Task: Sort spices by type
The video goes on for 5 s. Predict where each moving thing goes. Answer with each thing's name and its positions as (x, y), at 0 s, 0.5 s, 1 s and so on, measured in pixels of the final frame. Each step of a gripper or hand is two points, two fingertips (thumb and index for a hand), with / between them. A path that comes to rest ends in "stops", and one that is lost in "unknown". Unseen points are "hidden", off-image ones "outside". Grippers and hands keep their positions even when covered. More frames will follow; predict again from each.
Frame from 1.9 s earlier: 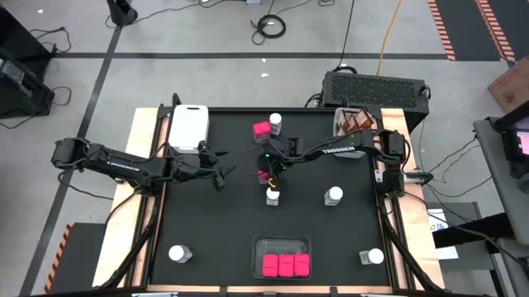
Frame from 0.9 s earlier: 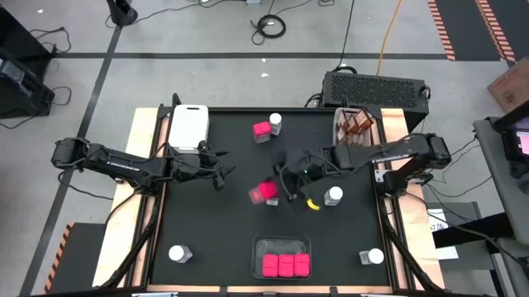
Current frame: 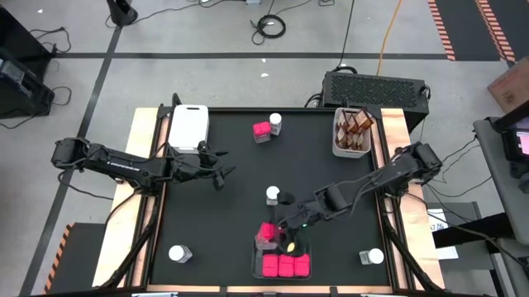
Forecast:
pink-lidded spice jar: (266, 236) (268, 242) (268, 243) stops
right gripper: (269, 241)/(264, 230) (270, 247)/(264, 237) (269, 250)/(264, 238) (269, 252)/(264, 241) (272, 253)/(263, 238) (266, 204)/(267, 195) (261, 154)/(272, 153) (255, 132)/(273, 132) (255, 133)/(272, 133) stops
human hand: outside outside outside outside outside outside (278, 294)/(276, 285) (276, 288)/(274, 275) (275, 288)/(274, 276) stops

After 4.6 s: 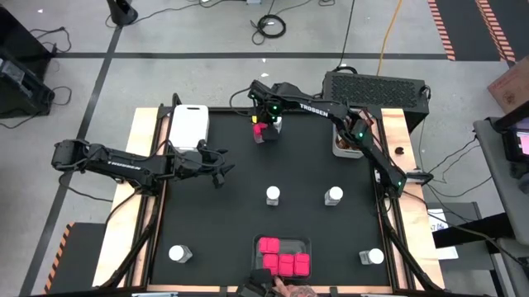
human hand: (274, 289)/(275, 278) (274, 290)/(273, 280) (274, 292)/(271, 282) (273, 293)/(269, 284) stops

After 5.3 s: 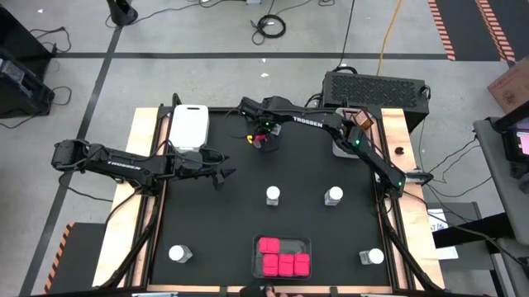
pink-lidded spice jar: (260, 139) (260, 143) (260, 146) (260, 147) (259, 147) (259, 148) (259, 148) (263, 148) (271, 159) (284, 204) (291, 236)
right gripper: (253, 142)/(269, 143) (252, 146)/(268, 147) (252, 149)/(268, 150) (252, 150)/(268, 151) (251, 148)/(267, 150) (251, 149)/(266, 151) (251, 149)/(266, 151) (256, 149)/(270, 150) (264, 159)/(279, 160) (281, 208)/(284, 201) (291, 243)/(287, 231)

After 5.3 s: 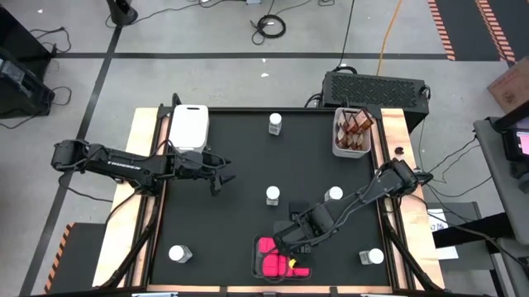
left gripper: (236, 177)/(231, 162) (235, 179)/(231, 163) (235, 179)/(231, 163) (235, 179)/(231, 163) (235, 179)/(231, 163) (235, 179)/(231, 163) (235, 180)/(232, 164) (239, 182)/(237, 166) (244, 181)/(244, 165) (256, 191)/(259, 173) (267, 198)/(272, 180)
right gripper: (291, 250)/(285, 239) (290, 251)/(285, 240) (290, 251)/(285, 240) (290, 251)/(285, 240) (290, 251)/(285, 240) (291, 252)/(285, 239) (291, 252)/(283, 236) (288, 239)/(281, 222) (296, 206)/(291, 189) (303, 194)/(302, 177) (305, 193)/(305, 176)

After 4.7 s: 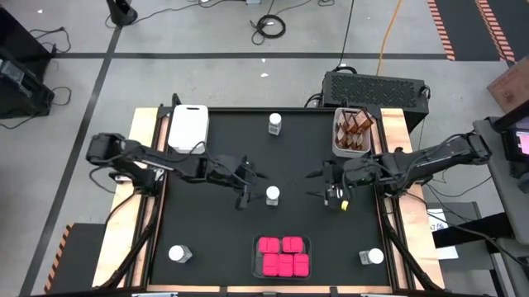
white-capped spice bottle: (273, 196) (273, 196) (273, 196) (273, 196) (273, 196) (273, 196) (265, 181) (250, 160) (211, 121) (197, 114) (196, 115)
left gripper: (264, 196)/(269, 178) (270, 199)/(274, 181) (274, 200)/(278, 183) (274, 201)/(279, 184) (275, 201)/(279, 185) (277, 201)/(280, 187) (270, 188)/(272, 176) (256, 168)/(256, 157) (218, 127)/(214, 118) (205, 117)/(195, 110) (203, 117)/(193, 110)

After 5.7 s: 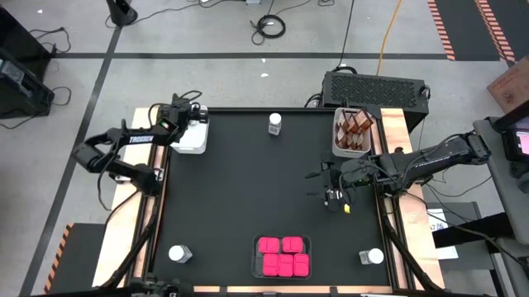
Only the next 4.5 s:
left gripper: (200, 119)/(190, 111) (202, 120)/(189, 111) (205, 115)/(188, 102) (209, 103)/(194, 96) (222, 155)/(216, 142) (228, 216)/(226, 200) (182, 264)/(199, 256) (176, 263)/(194, 255) stops

